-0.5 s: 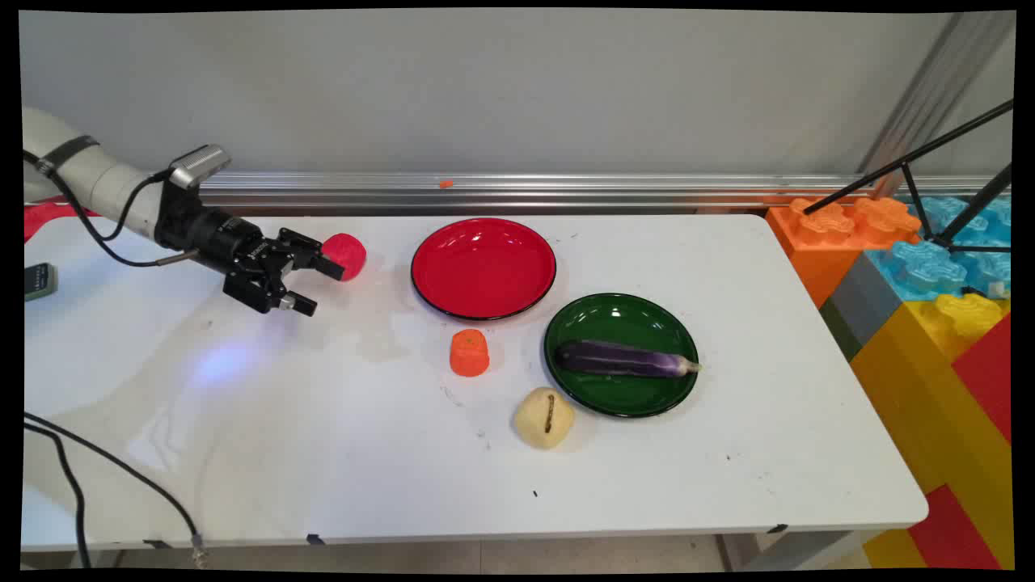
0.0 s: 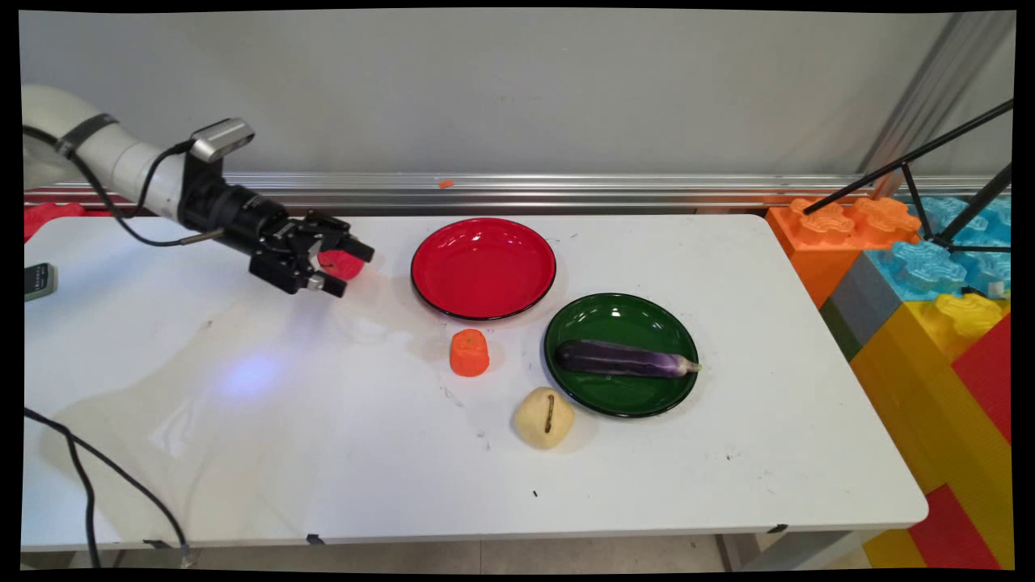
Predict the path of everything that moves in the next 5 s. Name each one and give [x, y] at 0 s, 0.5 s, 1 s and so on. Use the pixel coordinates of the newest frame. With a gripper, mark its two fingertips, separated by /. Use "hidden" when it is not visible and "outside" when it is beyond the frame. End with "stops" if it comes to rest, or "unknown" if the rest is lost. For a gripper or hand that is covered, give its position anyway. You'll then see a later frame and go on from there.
black two-finger gripper: [343, 289]/[372, 255] [404, 286]/[429, 253] [466, 283]/[487, 251] [504, 299]/[523, 264] [543, 314]/[560, 278] [564, 330]/[579, 291] [574, 348]/[588, 308] [579, 353]/[593, 317] [584, 353]/[596, 324] [588, 354]/[600, 331] [576, 343]/[587, 320]

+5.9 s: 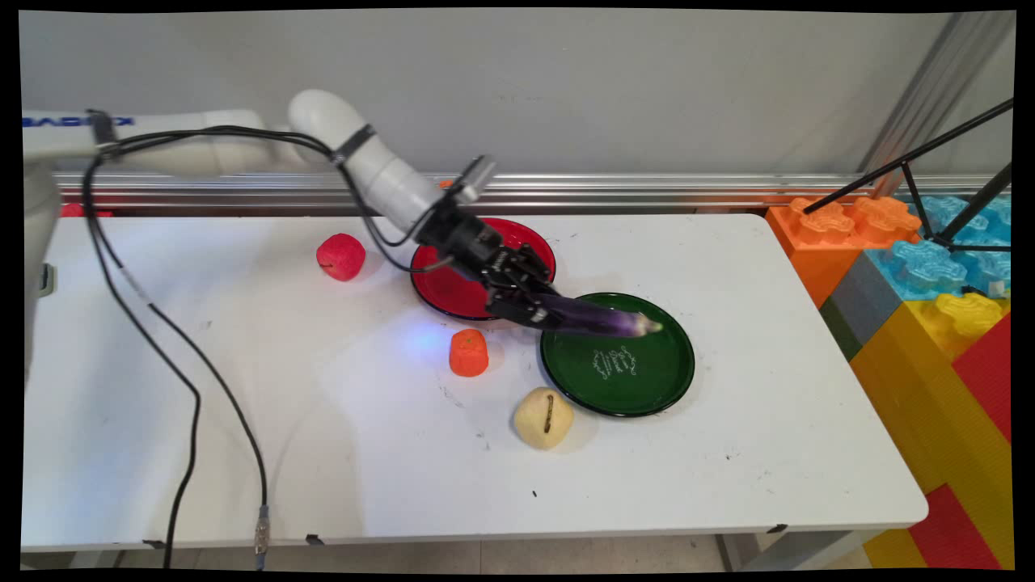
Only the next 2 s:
purple eggplant: [589, 317] [521, 329] [455, 344] [400, 372] [384, 400]
black two-finger gripper: [553, 322]/[563, 299] [483, 331]/[496, 307] [421, 348]/[437, 323] [369, 373]/[386, 347] [349, 396]/[379, 368]

